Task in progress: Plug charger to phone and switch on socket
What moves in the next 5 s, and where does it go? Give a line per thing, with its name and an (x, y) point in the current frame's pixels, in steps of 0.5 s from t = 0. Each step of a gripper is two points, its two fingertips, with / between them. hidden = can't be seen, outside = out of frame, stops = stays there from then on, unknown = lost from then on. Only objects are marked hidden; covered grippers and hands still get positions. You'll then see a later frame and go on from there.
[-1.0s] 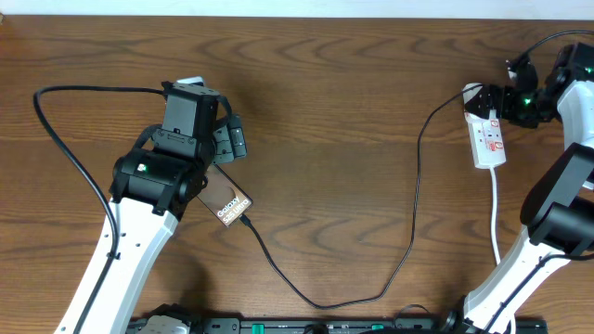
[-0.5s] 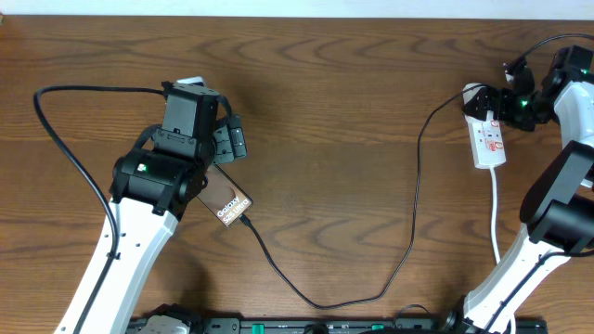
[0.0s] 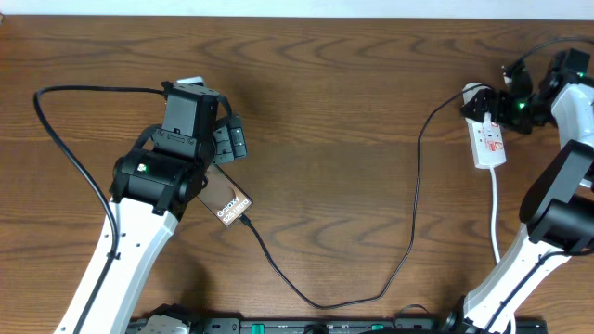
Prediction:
robot's left gripper: (182, 134)/(232, 127) (182, 134)/(232, 127) (182, 134)/(232, 127) (182, 134)/(232, 127) (182, 134)/(232, 127) (182, 134)/(232, 127) (179, 150)/(229, 143) (159, 139)/(208, 130) (138, 175)/(182, 167) (143, 196)/(185, 185) (143, 196)/(185, 185)
robot's right gripper: (463, 112)/(495, 121) (462, 113)/(494, 122) (459, 114)/(491, 124) (468, 112)/(505, 126) (512, 86)/(557, 109) stops

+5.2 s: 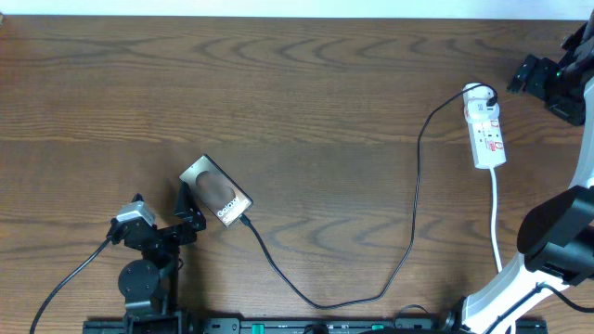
robot's right gripper: (512, 87)/(557, 110) (513, 87)/(557, 110) (513, 83)/(558, 106) (452, 30)/(510, 30) (439, 124)/(497, 120) (426, 175)/(479, 171) (424, 191)/(474, 188) (429, 190)/(480, 189) stops

